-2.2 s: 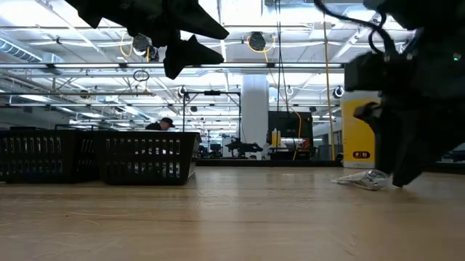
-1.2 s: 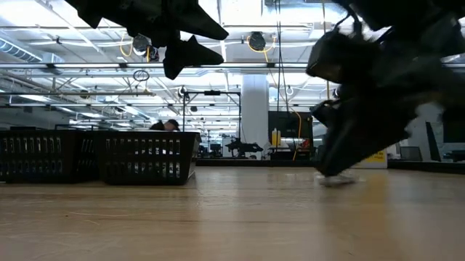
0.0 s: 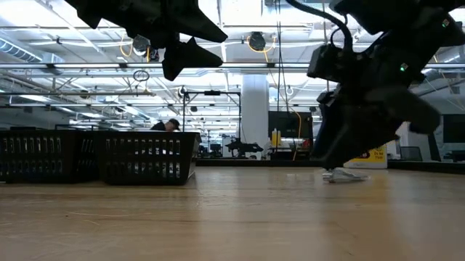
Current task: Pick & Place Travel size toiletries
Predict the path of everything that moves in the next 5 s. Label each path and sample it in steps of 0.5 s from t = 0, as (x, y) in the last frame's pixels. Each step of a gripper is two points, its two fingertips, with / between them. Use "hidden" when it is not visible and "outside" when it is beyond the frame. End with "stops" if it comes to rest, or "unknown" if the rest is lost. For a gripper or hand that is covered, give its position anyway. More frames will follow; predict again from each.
clear plastic toiletry packet: (344, 175) (345, 175) (346, 176) (338, 175) (329, 97) (320, 19) (318, 8) (317, 10) (257, 18) (169, 101) (152, 142)
robot's left gripper: (223, 63)/(225, 41) (223, 63)/(225, 42) (223, 63)/(225, 42) (223, 63)/(225, 41) (226, 60)/(228, 38) (264, 6)/outside outside outside (269, 5)/outside (169, 72)/(169, 67) (158, 109)/(160, 94)
robot's right gripper: (325, 166)/(315, 157) (352, 178)/(340, 169) (390, 209)/(376, 206) (370, 199)/(369, 199) (318, 73)/(318, 73) (324, 0)/(324, 0) (324, 3)/(324, 3) (324, 6)/(324, 6) (320, 34)/(317, 40) (330, 29)/(323, 43) (330, 29)/(324, 43)

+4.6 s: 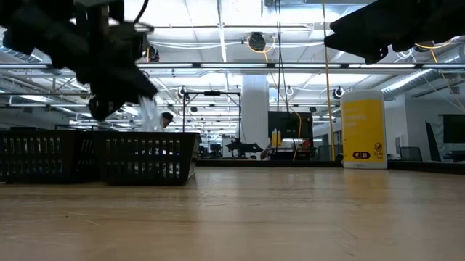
clear plastic toiletry packet: (151, 122) (152, 147) (150, 154) (147, 155) stops
robot's left gripper: (158, 96)/(158, 91) (158, 105)/(158, 86) (143, 15)/outside outside (85, 12)/outside (81, 27)/(46, 10) (94, 36)/(65, 21) (95, 46)/(67, 32) stops
robot's right gripper: (330, 29)/(323, 42) (335, 26)/(327, 41) (341, 10)/(331, 25) outside outside/(374, 14) (396, 46)/(378, 61) (389, 62)/(369, 75) (386, 52)/(367, 61) stops

